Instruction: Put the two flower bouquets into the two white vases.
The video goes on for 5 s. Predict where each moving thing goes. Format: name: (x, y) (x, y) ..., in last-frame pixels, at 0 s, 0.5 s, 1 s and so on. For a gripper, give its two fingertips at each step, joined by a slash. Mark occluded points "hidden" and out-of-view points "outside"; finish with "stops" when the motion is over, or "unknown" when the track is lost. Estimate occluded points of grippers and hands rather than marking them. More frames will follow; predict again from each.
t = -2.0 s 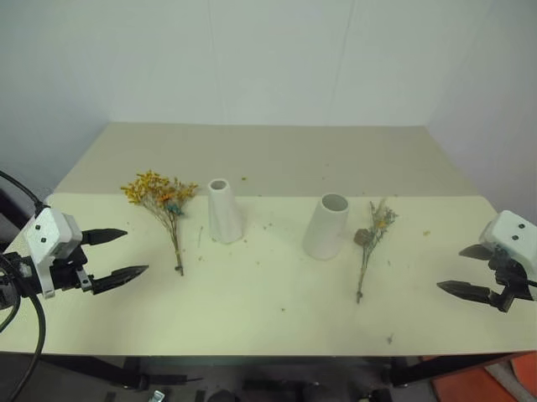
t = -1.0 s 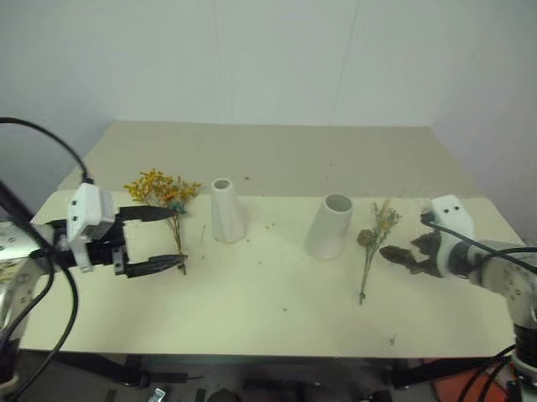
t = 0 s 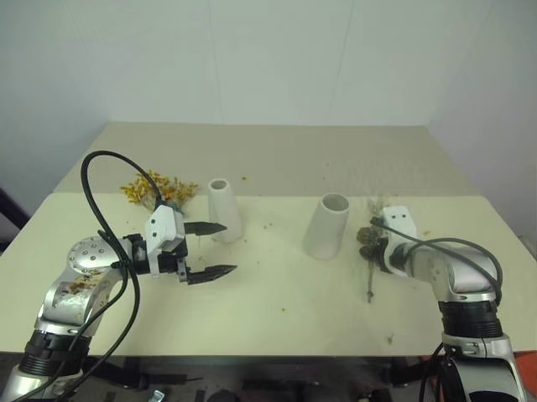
green bouquet with pine cone: (374, 239) (394, 214) (426, 122) (429, 92) (393, 117) (360, 137) (336, 169) (343, 170) (350, 170) (355, 170) (356, 170)
left gripper: (227, 228)/(237, 266) (225, 227)/(236, 265) (232, 220)/(242, 259) (233, 220)/(243, 259) (232, 218)/(243, 257) (231, 217)/(242, 256) (231, 216)/(242, 255) (206, 219)/(210, 245) (180, 222)/(179, 234) (170, 225)/(168, 232) (186, 213)/(190, 220)
right gripper: (374, 247)/(361, 251) (395, 228)/(388, 231) (402, 155)/(397, 155) (386, 126)/(380, 123) (357, 152)/(352, 150) (336, 169)/(329, 167) (365, 176)/(330, 178) (348, 202)/(325, 222) (331, 228)/(321, 266) (319, 240)/(315, 284) (320, 245)/(313, 286)

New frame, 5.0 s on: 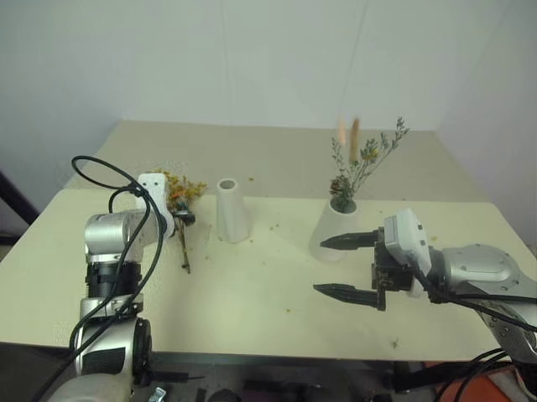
yellow flower bouquet: (173, 208) (175, 207) (155, 166) (129, 98) (135, 56) (162, 59) (179, 66) (184, 73) (189, 79) (190, 95) (189, 114)
left gripper: (186, 213)/(190, 220) (185, 222)/(187, 225) (161, 186)/(164, 189) (146, 129)/(151, 130) (166, 85)/(170, 87) (192, 88)/(196, 90) (207, 96)/(211, 98) (210, 108)/(214, 110) (214, 120)/(217, 122) (213, 134)/(221, 140) (210, 144)/(229, 157)
right gripper: (320, 245)/(313, 286) (326, 238)/(313, 276) (326, 237)/(313, 275) (324, 238)/(309, 275) (322, 238)/(302, 274) stops

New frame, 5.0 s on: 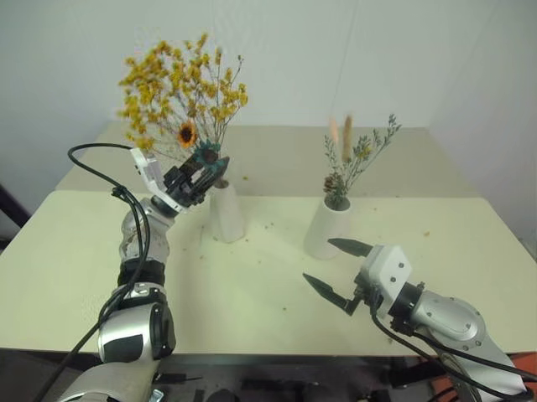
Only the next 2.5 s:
yellow flower bouquet: (189, 114) (200, 125) (211, 135) (226, 145) (223, 147) (222, 147)
left gripper: (210, 144)/(229, 157) (180, 165)/(199, 184) (150, 185)/(170, 210) (114, 209)/(133, 240) (112, 218)/(133, 250) (112, 220)/(133, 253)
right gripper: (327, 240)/(302, 273) (333, 238)/(308, 270) (339, 236)/(313, 267) (366, 233)/(340, 265) (404, 221)/(380, 256) (418, 219)/(395, 254)

